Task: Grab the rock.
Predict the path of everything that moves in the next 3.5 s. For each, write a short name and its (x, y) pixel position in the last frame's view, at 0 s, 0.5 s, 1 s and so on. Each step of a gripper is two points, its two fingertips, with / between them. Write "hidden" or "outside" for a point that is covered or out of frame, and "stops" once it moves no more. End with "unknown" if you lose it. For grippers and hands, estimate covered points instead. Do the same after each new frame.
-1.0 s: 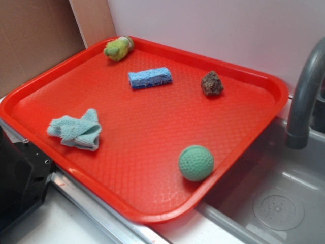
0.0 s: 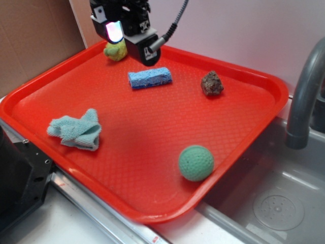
brown rock: (212, 84) (212, 84) (212, 84) (210, 84) (199, 85) (130, 38) (106, 25) (81, 11)
robot's right gripper: (121, 43)/(149, 58) (122, 44)/(150, 59) (194, 74)/(219, 94) (208, 83)/(232, 100) (197, 81)/(216, 95) (130, 40)/(149, 53) (79, 35)/(102, 41) (73, 16)/(96, 23)

